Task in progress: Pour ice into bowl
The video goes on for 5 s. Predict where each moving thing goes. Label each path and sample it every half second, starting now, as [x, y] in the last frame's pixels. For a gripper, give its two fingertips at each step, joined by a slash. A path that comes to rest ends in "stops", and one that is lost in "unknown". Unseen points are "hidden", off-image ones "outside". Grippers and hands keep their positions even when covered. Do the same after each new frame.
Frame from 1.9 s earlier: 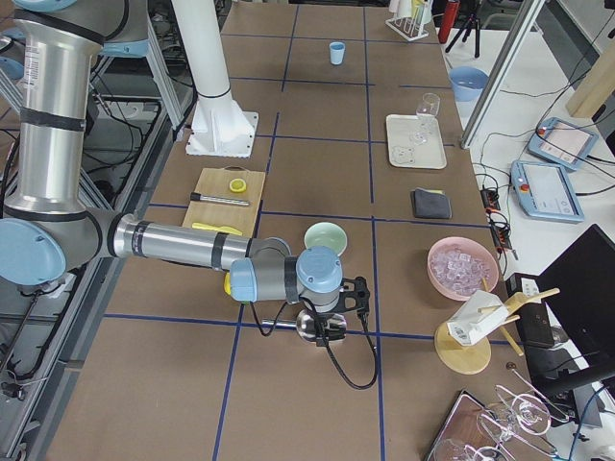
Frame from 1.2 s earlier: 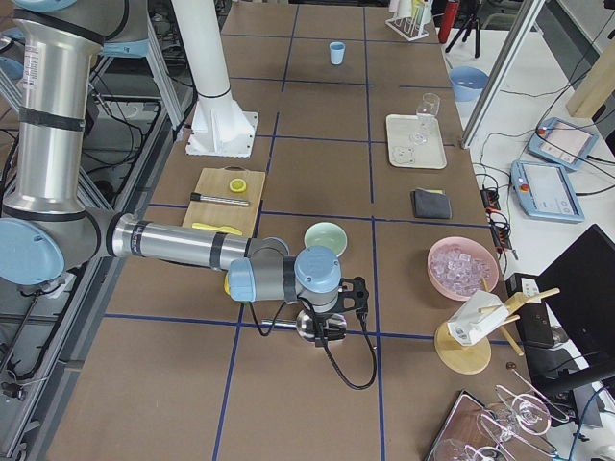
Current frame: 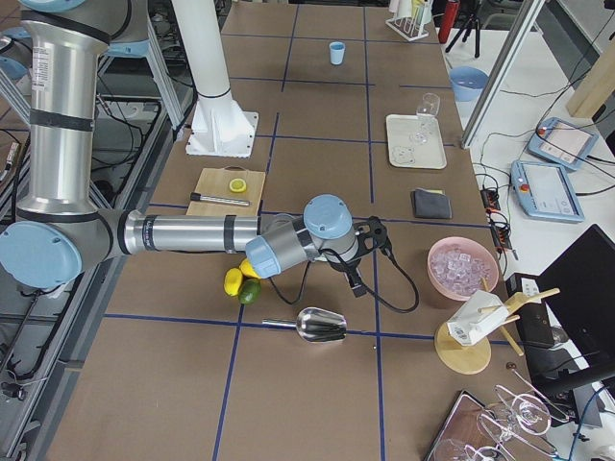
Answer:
light green bowl: [326, 239] [326, 239] [326, 239] [328, 234] [339, 215] [349, 196] [354, 148] [349, 122] [341, 109] [336, 103] [335, 104]
robot's right gripper: [346, 258]/[359, 288] [339, 239]/[350, 265] [332, 251]/[342, 275] [332, 252]/[339, 268] [335, 256]/[336, 257] [346, 219]/[347, 220] [354, 158]/[354, 160] [344, 119]/[344, 120] [336, 110]/[336, 111] [333, 112]/[333, 113] [340, 98]/[339, 111]

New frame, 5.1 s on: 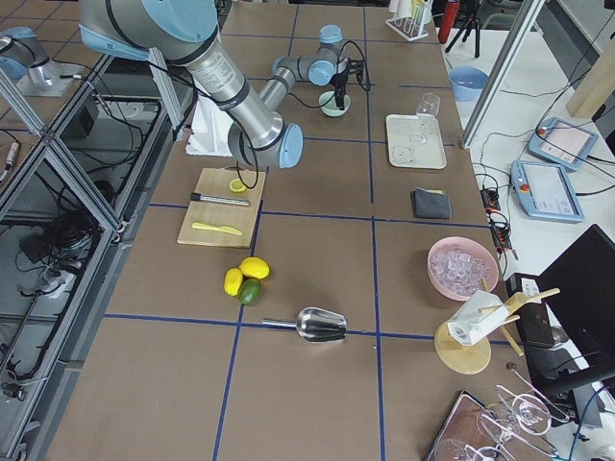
robot's left gripper: outside outside outside outside [361, 11]/[356, 20] [340, 27]/[338, 36] [331, 35]/[330, 44] [332, 38]/[332, 48] [333, 45]/[334, 54] [335, 52]/[335, 62] [339, 50]/[340, 59]
robot's right gripper: [344, 96]/[343, 110] [371, 113]/[375, 131] [397, 163]/[409, 185] [397, 227]/[412, 253] [384, 251]/[399, 279] stops

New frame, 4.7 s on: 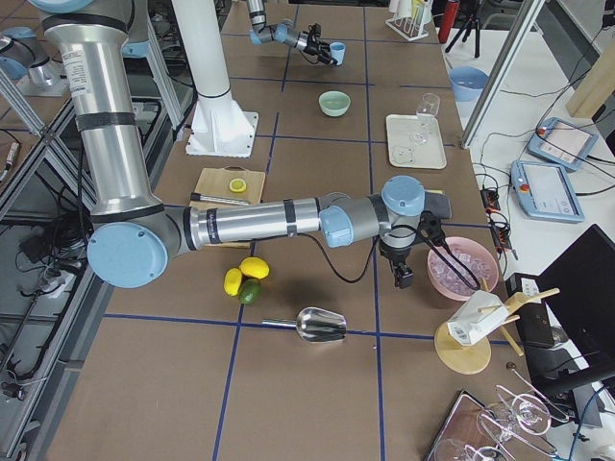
light blue cup: [337, 53] [339, 52] [340, 52] [341, 52] [341, 52] [342, 52] [344, 55] [343, 61] [340, 71] [341, 75] [341, 79]
robot's left gripper: [335, 53]/[336, 63] [341, 48]/[342, 58] [342, 50]/[343, 60] [343, 52]/[344, 60] [343, 53]/[344, 60] [347, 53]/[344, 62] [353, 52]/[348, 64] [353, 61]/[348, 76] [350, 67]/[346, 81] [351, 73]/[346, 85] [351, 74]/[347, 85]
robot's right gripper: [385, 255]/[398, 284] [386, 254]/[399, 282] [385, 254]/[399, 283] [385, 255]/[398, 283] [384, 255]/[398, 284] [380, 264]/[393, 293] [373, 274]/[384, 304] [366, 284]/[375, 315] [364, 286]/[373, 317] stops

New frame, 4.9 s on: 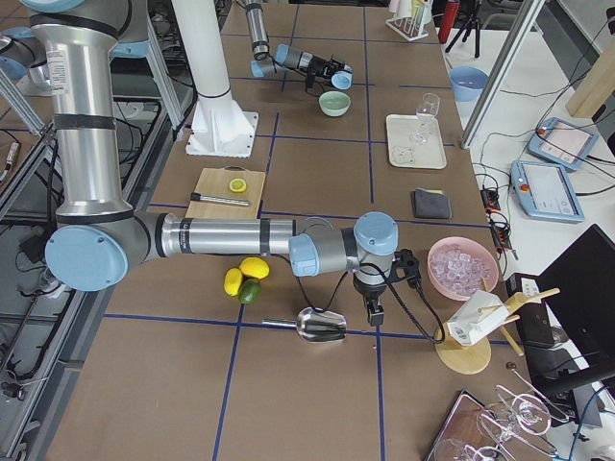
light blue cup: [341, 79] [341, 79] [341, 78] [342, 75] [343, 73] [343, 71] [337, 69] [330, 67] [323, 65] [319, 60] [322, 53]
robot's left gripper: [351, 74]/[347, 85] [351, 74]/[348, 84] [351, 74]/[348, 83] [352, 72]/[348, 80] [352, 68]/[349, 76] [352, 68]/[349, 76] [351, 64]/[349, 73] [347, 58]/[343, 73] [333, 66]/[326, 78] [328, 63]/[322, 68] [329, 59]/[324, 65]

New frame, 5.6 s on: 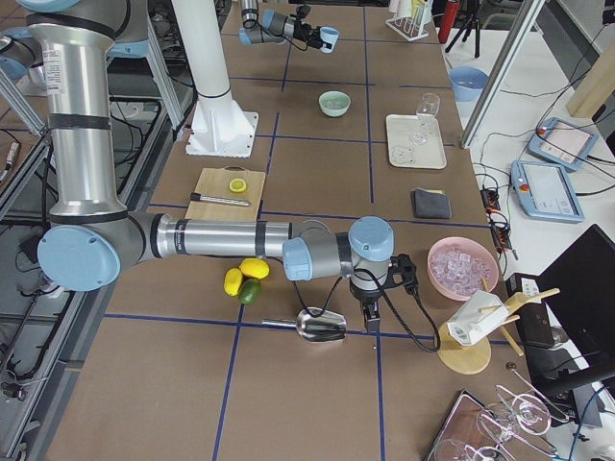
light blue cup: [328, 39] [331, 37] [334, 35] [335, 39] [336, 43] [338, 45] [340, 46] stops
robot's left gripper: [335, 41]/[331, 48] [337, 35]/[335, 40] [339, 37]/[338, 42] [340, 40]/[339, 47] [340, 43]/[340, 51] [343, 43]/[343, 50] [347, 44]/[348, 52] [346, 46]/[347, 55] [345, 46]/[346, 56] [345, 44]/[346, 56] [348, 38]/[349, 48]

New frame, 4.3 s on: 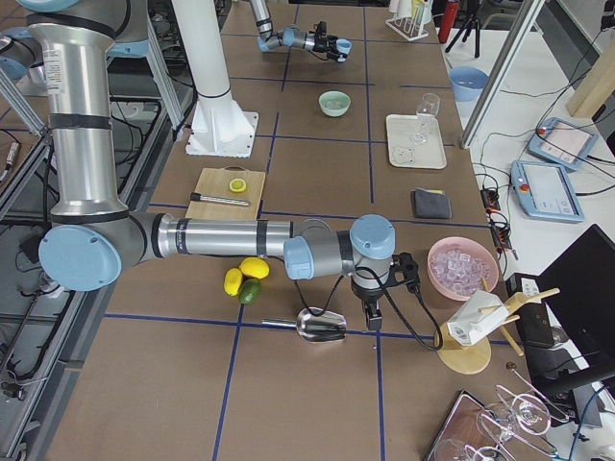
robot's left gripper: [345, 45]/[345, 57] [346, 42]/[346, 53] [352, 30]/[353, 40] [366, 12]/[365, 25] outside/[375, 8] outside outside outside stops
robot's right gripper: [363, 291]/[371, 323] [363, 291]/[371, 323] [363, 289]/[372, 322] [371, 277]/[381, 309] [380, 245]/[394, 274] [378, 205]/[391, 231] [372, 152]/[382, 176] [357, 112]/[363, 133] [338, 91]/[341, 110] [335, 98]/[336, 112] [335, 107]/[336, 119]

